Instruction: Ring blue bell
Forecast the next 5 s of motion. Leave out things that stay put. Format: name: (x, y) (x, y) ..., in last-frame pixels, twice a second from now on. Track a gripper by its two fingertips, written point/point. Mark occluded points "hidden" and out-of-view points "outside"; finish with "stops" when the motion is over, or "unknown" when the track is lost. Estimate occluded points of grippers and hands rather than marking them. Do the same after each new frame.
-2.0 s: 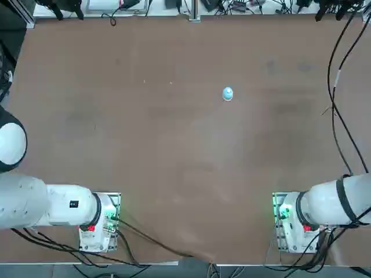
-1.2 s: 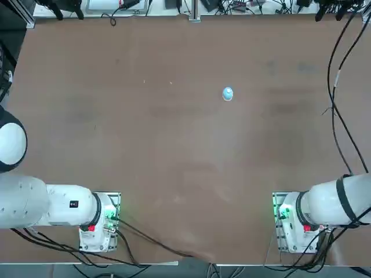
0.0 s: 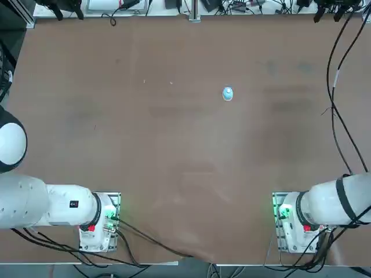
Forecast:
right gripper: (315, 22)/(336, 21) (314, 23)/(333, 22) (313, 29)/(324, 29) (314, 31)/(320, 31) (310, 31)/(316, 31) (288, 38)/(294, 38) (258, 53)/(263, 53) (241, 69)/(244, 69) (230, 83)/(234, 83) (229, 86)/(232, 86) (228, 90)/(231, 90)

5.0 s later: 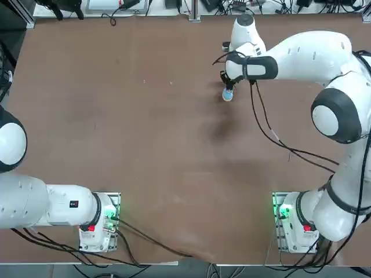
right gripper: (228, 90)/(231, 90) (227, 90)/(231, 90) (227, 91)/(231, 91) (227, 92)/(230, 92) (227, 91)/(230, 91) (227, 87)/(231, 87) (237, 68)/(241, 69) (255, 47)/(261, 48) (280, 31)/(291, 33) (301, 22)/(319, 23) (314, 20)/(336, 18)

